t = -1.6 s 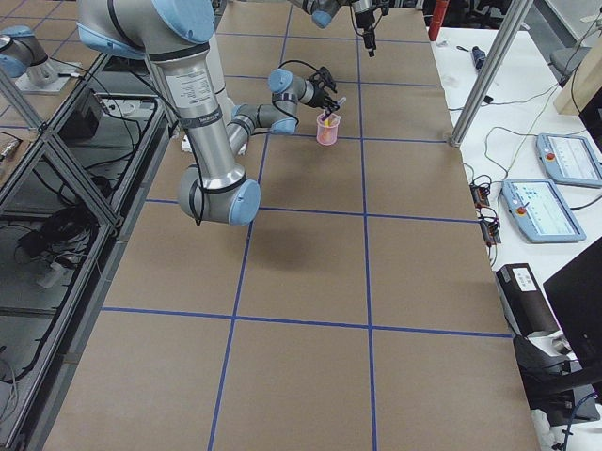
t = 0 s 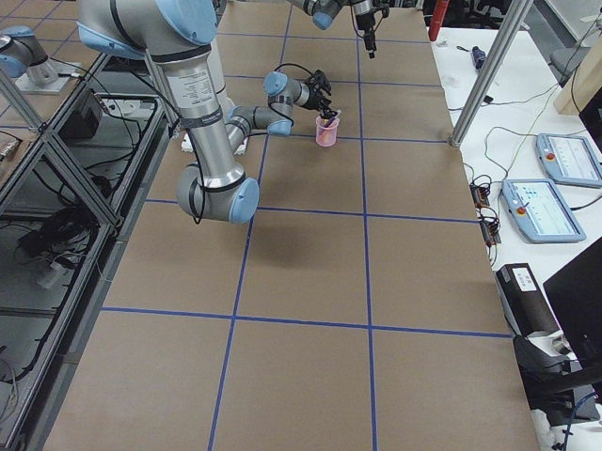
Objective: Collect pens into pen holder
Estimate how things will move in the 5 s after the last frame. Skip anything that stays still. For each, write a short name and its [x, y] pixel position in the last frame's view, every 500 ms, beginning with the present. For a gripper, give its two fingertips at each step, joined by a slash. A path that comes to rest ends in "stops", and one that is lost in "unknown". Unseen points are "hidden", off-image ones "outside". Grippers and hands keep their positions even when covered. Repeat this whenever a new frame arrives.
robot's left gripper: [375, 54]/[373, 60] [379, 43]/[377, 50] [383, 20]/[381, 27] outside/[382, 2] outside outside outside stops
robot's right gripper: [332, 106]/[336, 114] [330, 94]/[339, 111] [337, 110]/[342, 127] [354, 147]/[359, 168] [353, 219]/[361, 244] [347, 269]/[352, 299] [338, 302]/[340, 334] [338, 304]/[339, 338] [340, 285]/[338, 319] [339, 271]/[336, 303] [339, 270]/[335, 303]

